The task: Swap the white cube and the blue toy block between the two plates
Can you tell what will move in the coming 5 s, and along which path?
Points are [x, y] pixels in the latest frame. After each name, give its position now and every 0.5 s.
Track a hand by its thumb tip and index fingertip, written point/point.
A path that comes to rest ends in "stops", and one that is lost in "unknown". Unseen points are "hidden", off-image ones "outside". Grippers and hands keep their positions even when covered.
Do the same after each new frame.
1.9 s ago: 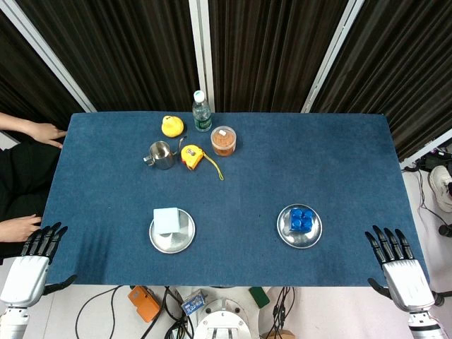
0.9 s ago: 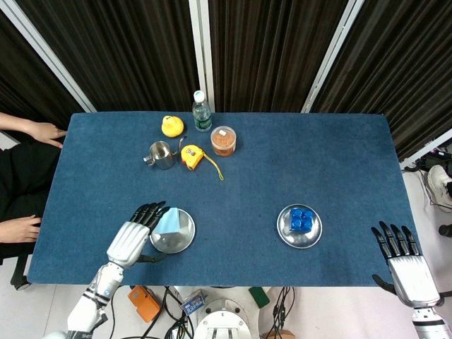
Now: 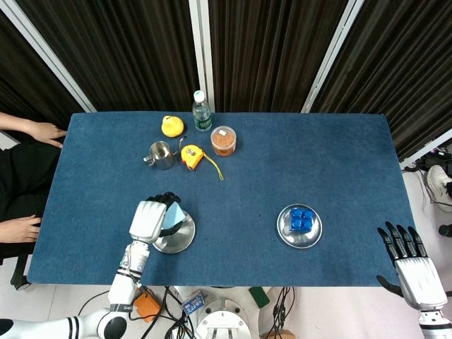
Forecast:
white cube: [172, 215] [209, 199] [226, 194] stops
blue toy block: [301, 220] [301, 220] [301, 220] [301, 220] [301, 220] [301, 220] [303, 224] [289, 221] [237, 239] stops
left robot hand: [182, 223]/[180, 199] [217, 210]/[218, 185] [233, 213]/[238, 172] [204, 227]/[213, 179] [139, 243]/[139, 194] [129, 242]/[126, 194] [128, 243]/[125, 195] [122, 243]/[118, 195] [110, 245]/[102, 197] [108, 244]/[100, 196] [105, 243]/[97, 195]
right robot hand: [376, 276]/[378, 228] [379, 275]/[380, 226] [379, 274]/[380, 225] [353, 267]/[347, 219] [316, 243]/[303, 198] [305, 239]/[292, 200] [299, 239]/[299, 206] [291, 235]/[285, 205] [242, 252]/[229, 222] [249, 240]/[231, 203] [246, 221]/[227, 179]

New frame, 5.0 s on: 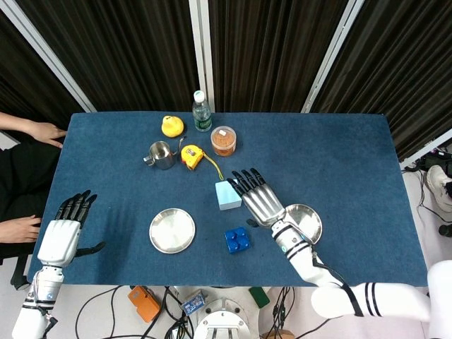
white cube: [228, 194] [228, 194] [233, 195] [285, 208] [301, 220] stops
blue toy block: [237, 239] [237, 239] [237, 239] [237, 239] [237, 239] [237, 239] [237, 239] [237, 239] [238, 239] [232, 233] [200, 224]
left robot hand: [105, 243]/[97, 195] [102, 242]/[93, 194] [102, 243]/[92, 195] [106, 246]/[99, 198] [114, 252]/[110, 204] [137, 275]/[145, 223] [184, 280]/[197, 230] [222, 269]/[233, 222] [235, 258]/[242, 217] [231, 249]/[235, 219] [199, 241]/[203, 208]
right robot hand: [246, 221]/[227, 179] [236, 214]/[219, 175] [237, 211]/[224, 178] [287, 222]/[276, 193] [307, 236]/[298, 204] [326, 247]/[325, 202] [354, 260]/[365, 210] [368, 265]/[384, 214] [370, 262]/[385, 212] [370, 262]/[384, 211] [368, 265]/[381, 214]

